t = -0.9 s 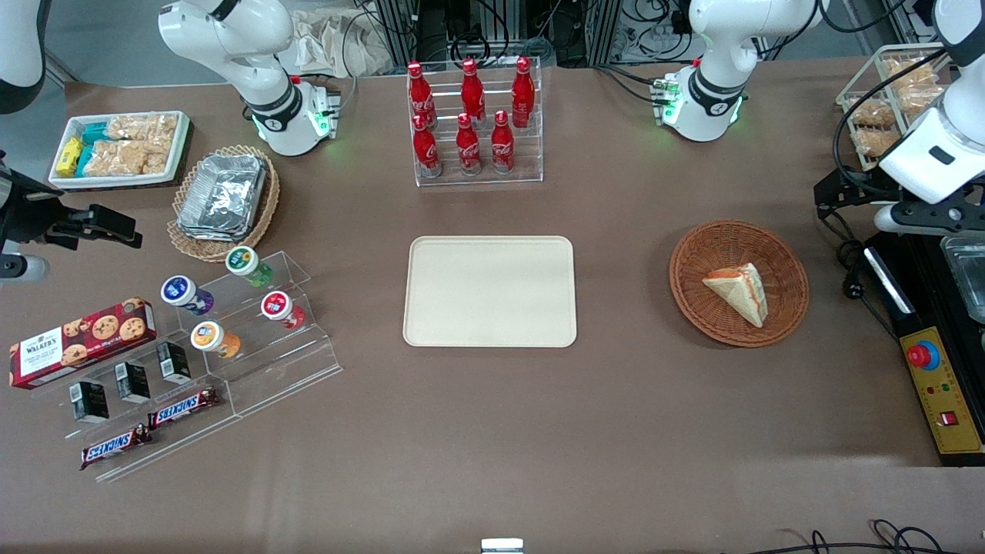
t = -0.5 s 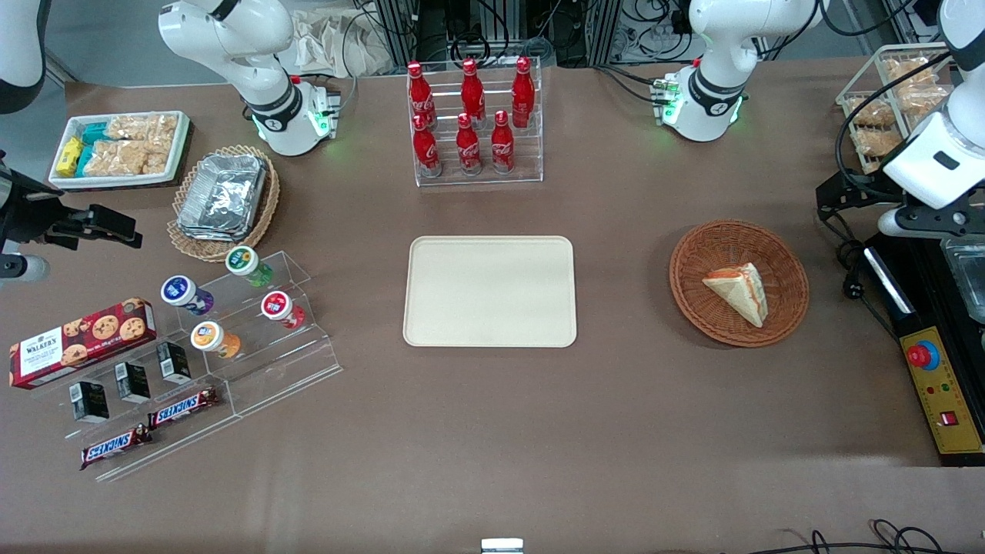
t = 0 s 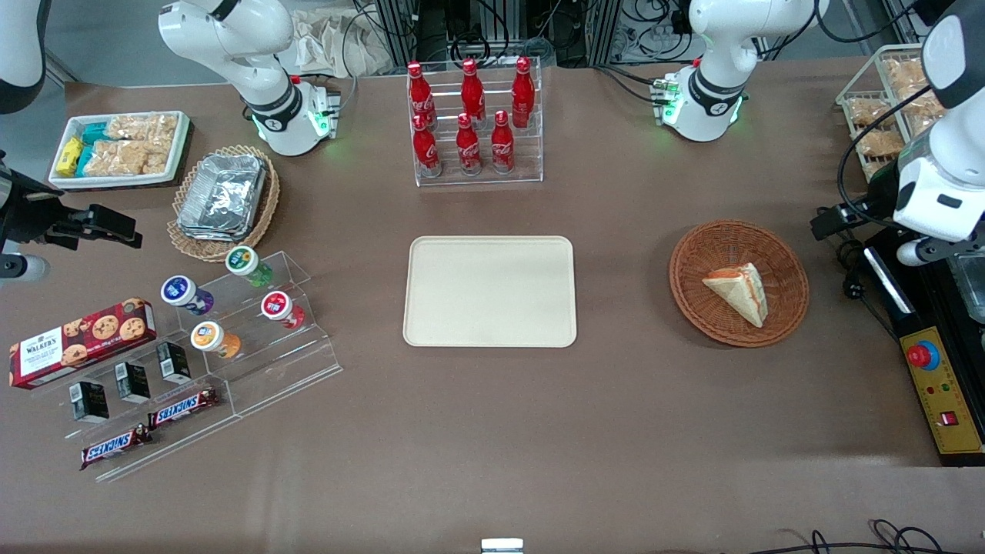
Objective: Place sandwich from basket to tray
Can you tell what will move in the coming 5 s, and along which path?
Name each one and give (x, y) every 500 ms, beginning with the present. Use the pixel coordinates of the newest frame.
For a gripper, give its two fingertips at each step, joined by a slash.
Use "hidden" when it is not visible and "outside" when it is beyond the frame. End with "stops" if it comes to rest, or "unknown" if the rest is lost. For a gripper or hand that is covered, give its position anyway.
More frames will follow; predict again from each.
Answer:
triangular sandwich: (740, 292) (740, 292) (740, 292) (740, 292) (740, 292) (740, 292) (740, 292) (740, 292) (740, 292) (749, 296) (793, 273)
gripper: (817, 236)/(871, 217) (802, 248)/(835, 218) (774, 264)/(793, 230) (755, 280)/(772, 247) (751, 284)/(768, 251) (751, 283)/(769, 250) (739, 283)/(757, 250) (731, 290)/(749, 258) (730, 288)/(741, 270) (738, 289)/(745, 279) (784, 257)/(792, 251)

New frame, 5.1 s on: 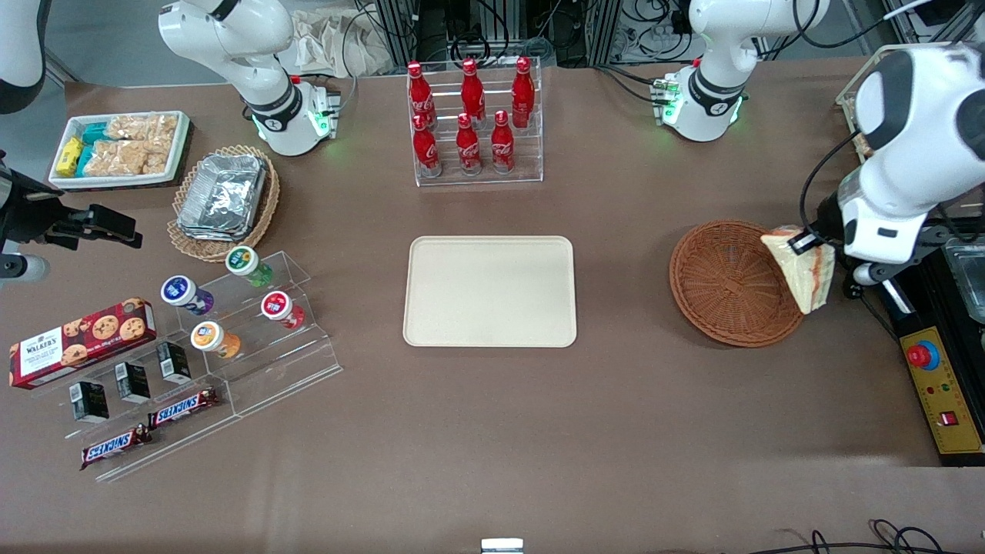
triangular sandwich: (803, 266) (787, 248) (702, 255) (624, 271) (581, 280) (566, 294) (561, 300) stops
gripper: (795, 248)/(804, 242) (777, 221)/(790, 218) (700, 226)/(712, 225) (620, 242)/(631, 241) (573, 251)/(583, 249) (558, 274)/(567, 272) (554, 281)/(563, 280) (537, 289)/(573, 281) (567, 299)/(610, 279) (688, 250)/(741, 235) (822, 239)/(880, 240)

